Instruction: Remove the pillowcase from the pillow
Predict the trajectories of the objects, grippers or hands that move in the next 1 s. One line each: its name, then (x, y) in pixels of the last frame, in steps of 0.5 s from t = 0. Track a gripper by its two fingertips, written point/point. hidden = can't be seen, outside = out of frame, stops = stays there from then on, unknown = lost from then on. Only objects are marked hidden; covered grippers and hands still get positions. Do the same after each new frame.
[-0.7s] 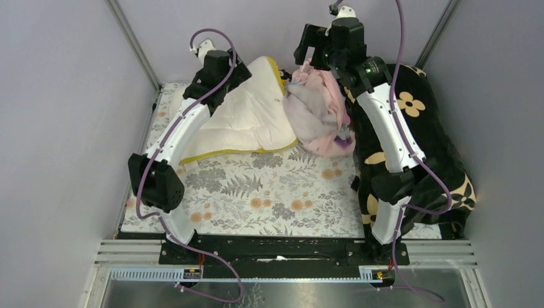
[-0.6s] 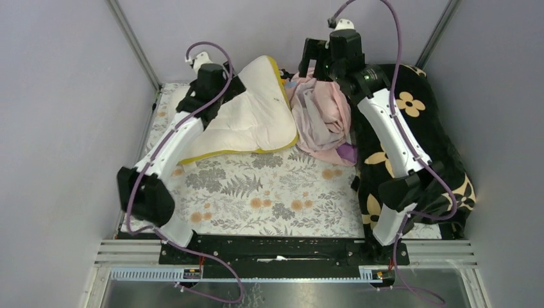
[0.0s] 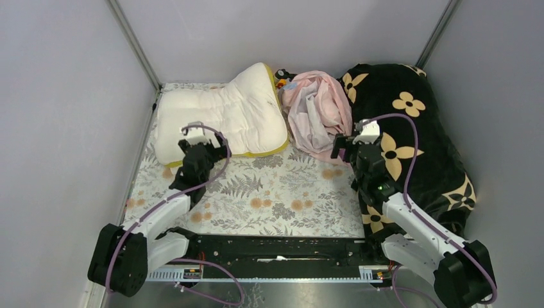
robot's left gripper: (202, 143)/(225, 138) (182, 149)/(205, 142) (186, 150)/(209, 146)
robot's right gripper: (335, 139)/(361, 139) (353, 151)/(377, 152) (354, 145)/(377, 148)

